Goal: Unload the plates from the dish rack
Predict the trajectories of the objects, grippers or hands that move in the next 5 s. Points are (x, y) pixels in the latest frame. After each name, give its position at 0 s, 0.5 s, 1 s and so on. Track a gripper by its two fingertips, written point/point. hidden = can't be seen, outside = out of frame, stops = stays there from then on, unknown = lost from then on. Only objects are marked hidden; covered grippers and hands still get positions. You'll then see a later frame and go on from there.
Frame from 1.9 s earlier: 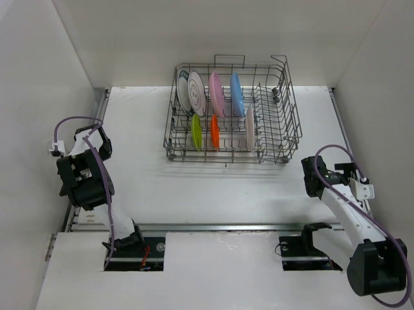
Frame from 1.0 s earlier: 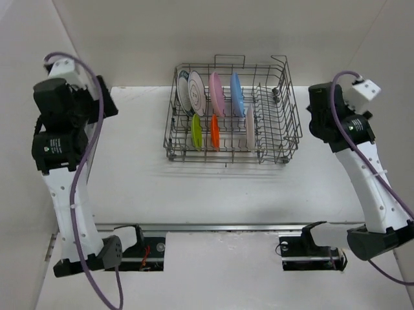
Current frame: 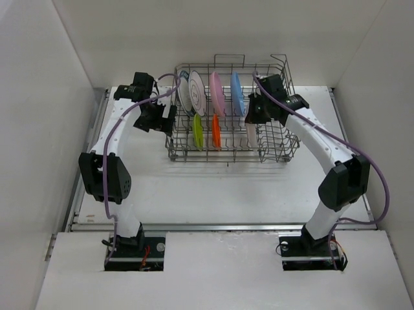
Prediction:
white plate with orange sunburst pattern: (252, 127) (249, 104) (237, 179) (234, 202) stops
small green plate: (198, 132) (198, 132) (198, 132) (198, 132) (198, 132) (198, 132) (197, 132) (194, 123) (179, 114) (167, 175) (167, 202)
robot's left gripper: (150, 130)/(171, 135) (148, 127)/(170, 131) (146, 118)/(170, 123) (150, 118)/(173, 126) (173, 117)/(194, 129) (191, 119)/(206, 128) (192, 125)/(196, 127) (192, 116)/(194, 117) (177, 94)/(179, 95) (160, 180)/(161, 181) (163, 185)/(165, 187)
robot's right gripper: (247, 121)/(247, 121) (247, 90)/(248, 90) (204, 194)/(205, 193) (213, 205)/(217, 202) (200, 206)/(219, 194) (236, 175)/(258, 174) (238, 178)/(259, 179) (239, 174)/(261, 176) (227, 158)/(249, 159) (206, 134)/(221, 134) (209, 133)/(211, 133)

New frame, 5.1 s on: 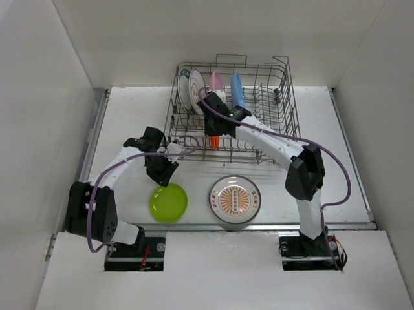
small orange plate: (214, 130) (213, 126) (193, 135) (164, 197) (173, 196) stops
blue plate: (238, 94) (239, 93) (239, 93) (239, 93) (239, 93) (239, 93) (241, 93) (243, 77) (209, 91) (199, 122) (188, 123)
robot's left gripper: (162, 181)/(167, 185) (157, 175)/(165, 181) (129, 147)/(154, 151) (103, 152)/(131, 147) (104, 153)/(132, 149) (130, 127)/(155, 129) (148, 123)/(167, 125) (153, 122)/(171, 122) (141, 93)/(166, 92) (163, 104)/(184, 103) (174, 115)/(175, 115)
robot's right gripper: (210, 132)/(211, 132) (207, 128)/(208, 127) (186, 153)/(187, 152) (163, 208)/(163, 208) (159, 215)/(172, 193) (215, 91)/(239, 90) (231, 97)/(240, 98) (240, 77)/(243, 77) (204, 110)/(207, 108) (200, 142)/(201, 139) (193, 149)/(198, 138)

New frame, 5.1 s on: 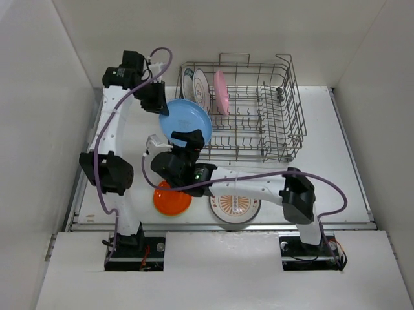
blue plate: (186, 123) (130, 114) (138, 142) (142, 145) (140, 146) (141, 146) (142, 146) (142, 146) (142, 146) hidden hidden
pink plate: (221, 92) (221, 92) (221, 92) (225, 84) (215, 82) (190, 116) (166, 132) (148, 132) (141, 142) (143, 145) (143, 145)
robot's left gripper: (167, 113)/(168, 113) (108, 111)/(109, 111) (117, 143)/(120, 141) (113, 150)/(128, 142) (111, 116)/(132, 111) (149, 113)/(169, 117) (158, 123)/(160, 124) (115, 123)/(117, 122) (120, 141)/(127, 138) (114, 144)/(134, 141) (111, 135)/(131, 130)
robot's right gripper: (189, 146)/(198, 130) (203, 76)/(226, 69) (213, 106)/(225, 105) (217, 96)/(219, 96) (206, 107)/(207, 106) (185, 161)/(185, 160) (185, 161)/(185, 155) (175, 123)/(196, 104) (196, 79)/(218, 74) (194, 103)/(207, 100) (194, 102)/(199, 101)

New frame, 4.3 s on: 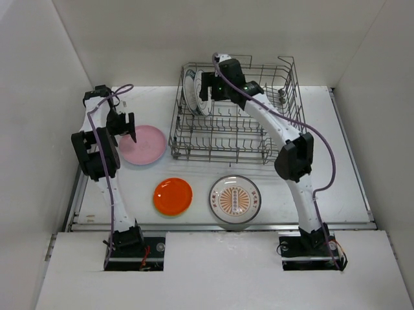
white plate with orange sunburst pattern: (235, 199) (235, 199) (235, 199) (235, 199) (235, 199) (240, 197) (251, 193) hidden hidden hidden hidden
white plate with thin dark rings: (203, 92) (205, 91) (207, 90) (224, 58) (228, 104) (234, 159) (246, 194) (253, 193) stops
white plate with teal lettered rim: (192, 92) (192, 91) (193, 91) (193, 91) (193, 91) (193, 91) (193, 91) (193, 91) (196, 87) (194, 77) (219, 104)
robot's left gripper: (118, 146)/(135, 142) (109, 136)/(129, 132) (112, 132)/(133, 126) (108, 124)/(130, 119) (120, 99)/(143, 97) (163, 93)/(185, 97) (172, 92)/(194, 96) (174, 95)/(195, 99) (187, 97)/(189, 97) (182, 87)/(184, 87) (198, 95)/(199, 95)
robot's right gripper: (199, 96)/(216, 94) (193, 101)/(200, 100) (199, 97)/(199, 97) (207, 79)/(208, 78) (212, 124)/(213, 123) (229, 190)/(230, 190) (231, 210)/(236, 206) (218, 209)/(237, 197) (222, 172)/(247, 166) (228, 160)/(252, 158) (260, 141)/(284, 150)

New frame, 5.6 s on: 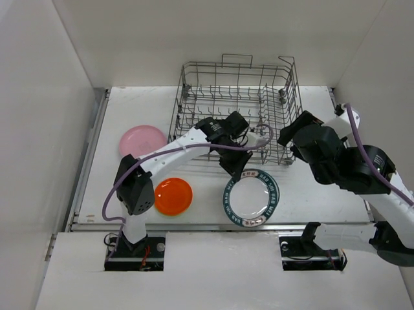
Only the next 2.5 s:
robot's left gripper: (238, 179)/(239, 179) (236, 167)/(248, 179) (228, 147)/(245, 165) (125, 109)/(152, 113) (66, 140)/(95, 128) (70, 142)/(99, 130)
robot's right gripper: (283, 129)/(305, 143) (275, 134)/(299, 145) (274, 124)/(300, 135) (301, 107)/(330, 121) (370, 123)/(402, 139) (356, 125)/(390, 138)

